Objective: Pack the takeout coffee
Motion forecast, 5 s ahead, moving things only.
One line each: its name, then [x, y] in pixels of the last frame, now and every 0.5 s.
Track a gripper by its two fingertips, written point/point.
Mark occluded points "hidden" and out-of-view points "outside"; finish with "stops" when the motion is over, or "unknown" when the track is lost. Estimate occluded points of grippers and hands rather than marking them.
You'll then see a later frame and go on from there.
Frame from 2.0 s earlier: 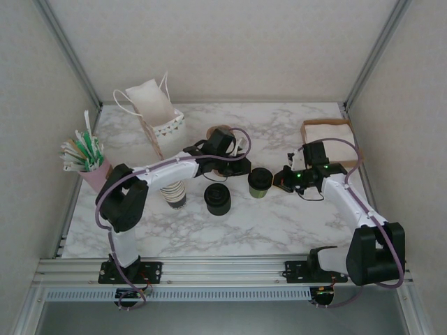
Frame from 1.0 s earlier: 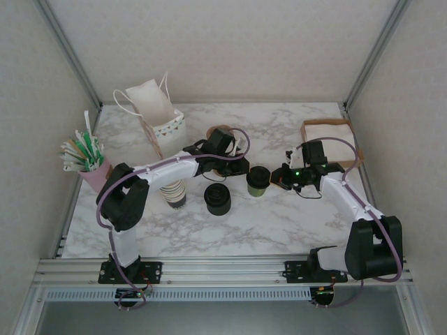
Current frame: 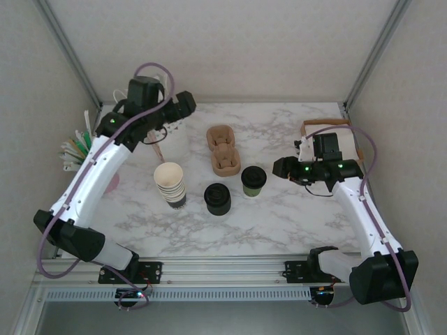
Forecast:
white paper bag: [160, 121] [160, 121] [160, 121] [160, 121] [170, 120] [219, 114] [267, 109] [287, 128] [291, 143] [288, 150] [289, 151]
robot's left gripper: [165, 112]/[190, 101] [133, 117]/[153, 105] [137, 122]/[146, 116] [140, 123]/[143, 120] [142, 113]/[142, 113] [157, 83]/[157, 83] [240, 100]/[240, 100] [273, 141]/[273, 141] [272, 148]/[272, 148] [267, 153]/[267, 153] [269, 153]/[269, 153]
robot's right gripper: [273, 170]/[283, 174] [273, 172]/[283, 176] [273, 172]/[283, 176] [273, 173]/[284, 176] [271, 173]/[290, 180] [291, 167]/[316, 176] [323, 174]/[350, 190] [341, 180]/[368, 199] [339, 182]/[367, 201] stops

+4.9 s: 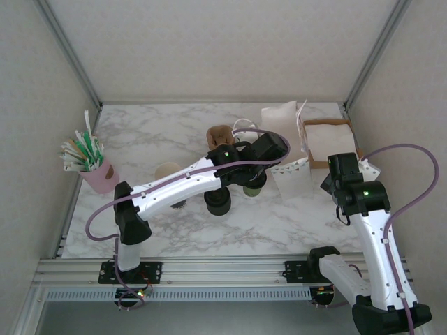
white paper bag: [287, 149] [298, 156] [309, 160] stops
robot's left gripper: [267, 152]/[267, 152] [278, 159]/[281, 158] [283, 158]/[297, 151] [276, 149]/[303, 140] [221, 126]/[248, 121] [181, 119]/[203, 109] [168, 120]/[185, 107] [177, 127]/[183, 120] [186, 137]/[191, 133] [198, 142]/[200, 139] [200, 145]/[202, 143]
robot's right gripper: [337, 183]/[364, 202] [336, 185]/[363, 203] [342, 182]/[370, 201] [341, 179]/[370, 198] [310, 171]/[333, 180] [292, 156]/[308, 161] [249, 139]/[268, 140] [216, 133]/[235, 130] [214, 137]/[229, 135] [218, 146]/[231, 143] [219, 147]/[230, 145]

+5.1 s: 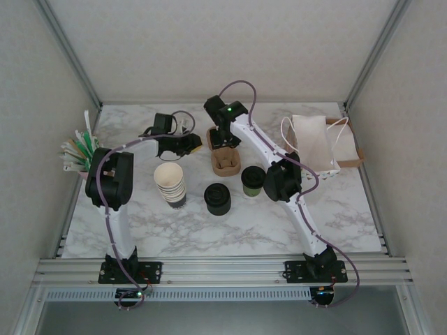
brown pulp cup carrier: [223, 150] [223, 150] [223, 149] [223, 147] [224, 138] [231, 127] [261, 126] [290, 124] [305, 125] [311, 129] [316, 132]
robot's left gripper: [201, 146]/[203, 144] [203, 149]/[205, 147] [205, 146]/[208, 143] [206, 146]/[208, 143] [206, 146]/[209, 143] [199, 131]/[206, 123] [194, 120]/[207, 109] [225, 115]/[240, 108] [267, 122]/[279, 119] [281, 131]/[285, 131] [283, 132]/[284, 132]
robot's right gripper: [219, 146]/[230, 144] [219, 147]/[228, 145] [221, 146]/[227, 145] [222, 144]/[227, 143] [222, 142]/[227, 142] [225, 121]/[231, 121] [235, 115]/[241, 115] [278, 119]/[285, 119] [315, 124]/[323, 125] [316, 123]/[323, 124] [314, 128]/[320, 128]

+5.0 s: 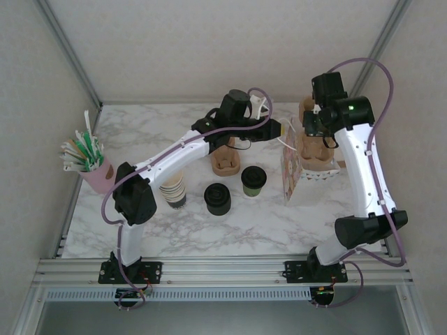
brown pulp cup carrier: [316, 132] [318, 138] [318, 140] [319, 140] [320, 140] [317, 141] [314, 143] [313, 144] stops
robot's right gripper: [314, 128]/[320, 128] [314, 135]/[320, 135] [316, 135]/[323, 135] [316, 136]/[322, 136] [317, 135]/[324, 135] [315, 137]/[321, 137] [310, 140]/[316, 139] [309, 139]/[316, 139] [310, 142]/[316, 142] [313, 143]/[319, 143] [308, 143]/[314, 143]

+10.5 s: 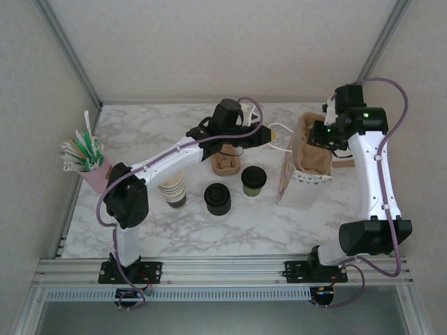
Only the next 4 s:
brown pulp cup carrier: [313, 144] [312, 147] [311, 149] [311, 151] [309, 154] [308, 156] [306, 157] [303, 155] [301, 156]
robot's left gripper: [273, 137]/[274, 137] [273, 137]/[274, 137] [274, 137]/[274, 137] [274, 137]/[274, 137] [274, 137]/[274, 137] [273, 138]/[274, 138] [270, 142]/[270, 142] [269, 145]/[269, 145] [265, 143]/[266, 143]
robot's right gripper: [313, 142]/[319, 143] [311, 145]/[316, 146] [308, 146]/[314, 146] [308, 148]/[314, 148] [307, 150]/[313, 150] [308, 157]/[314, 157] [303, 159]/[308, 159] [297, 155]/[302, 155] [295, 158]/[300, 158]

